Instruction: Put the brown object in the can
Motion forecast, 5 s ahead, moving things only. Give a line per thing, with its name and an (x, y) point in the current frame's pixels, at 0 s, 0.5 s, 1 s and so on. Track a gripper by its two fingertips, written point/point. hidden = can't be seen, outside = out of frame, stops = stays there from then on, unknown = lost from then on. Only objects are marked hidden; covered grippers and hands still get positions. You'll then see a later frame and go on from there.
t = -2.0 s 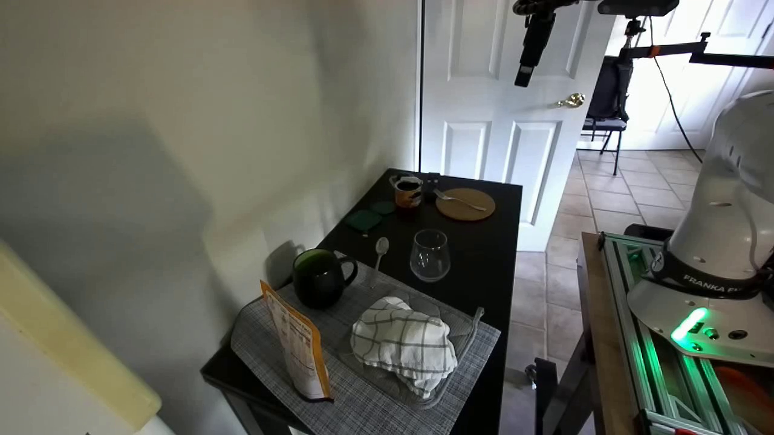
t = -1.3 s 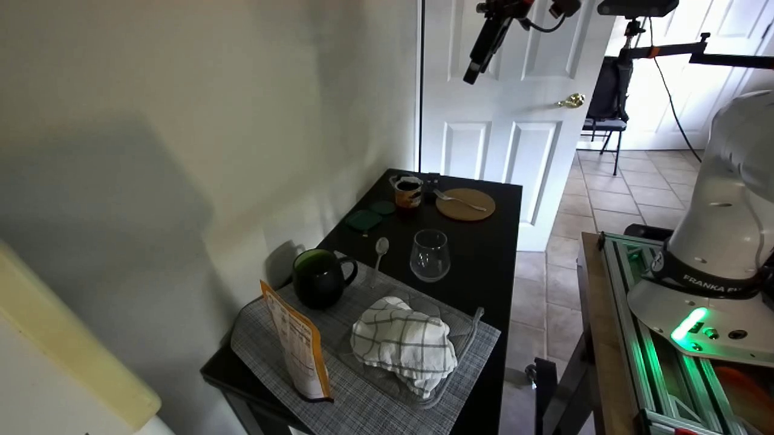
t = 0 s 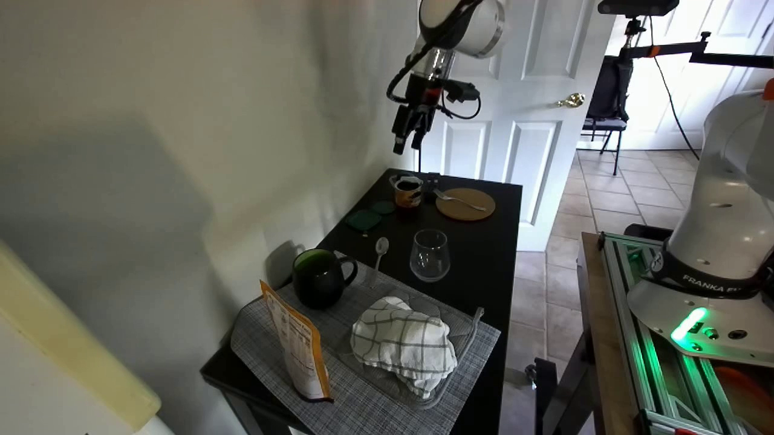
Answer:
gripper: (415, 148)/(399, 153) (400, 200)/(383, 210) (397, 204)/(380, 214) (384, 208)/(364, 219) (377, 219)/(355, 231) (377, 218)/(352, 229) (375, 220)/(348, 226) (374, 227)/(347, 232) (368, 231)/(349, 234) (360, 232)/(354, 233) (363, 232)/(343, 236)

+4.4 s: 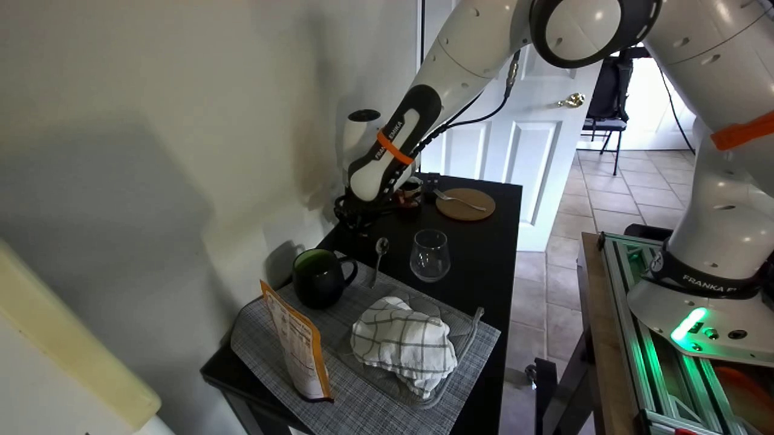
gripper: (360, 232)/(354, 233) (362, 232)/(345, 235) (361, 234)/(349, 237) (356, 235)/(353, 236) (368, 231)/(364, 232) (402, 189)/(399, 189) (425, 156)/(422, 156) (419, 161)/(416, 161) (419, 164)/(415, 164) (411, 163)/(408, 163) (405, 168)/(402, 168)

